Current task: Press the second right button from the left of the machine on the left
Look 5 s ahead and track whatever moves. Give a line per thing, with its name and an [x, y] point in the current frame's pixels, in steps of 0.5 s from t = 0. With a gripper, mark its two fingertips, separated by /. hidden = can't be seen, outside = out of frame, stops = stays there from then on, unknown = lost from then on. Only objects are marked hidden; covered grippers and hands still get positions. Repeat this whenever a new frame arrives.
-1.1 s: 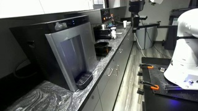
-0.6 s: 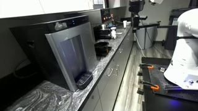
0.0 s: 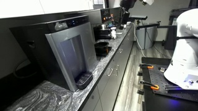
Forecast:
gripper: [119, 23]/[120, 29] [101, 17]/[102, 24] [95, 17]/[97, 24] [92, 19]/[94, 26] [88, 25]/[88, 29] [84, 24]/[84, 24] [77, 22]/[77, 22] [70, 24]/[70, 24] [67, 25]/[67, 25] stops

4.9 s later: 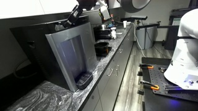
gripper: [67, 25]/[67, 25] [67, 25]/[67, 25] [67, 25]/[67, 25] [67, 25]/[67, 25] [67, 25]/[67, 25] [65, 30]/[65, 30] [82, 38]/[82, 38] [98, 36]/[98, 36] [104, 36]/[105, 37] [105, 35]/[105, 37] [105, 33]/[105, 38]

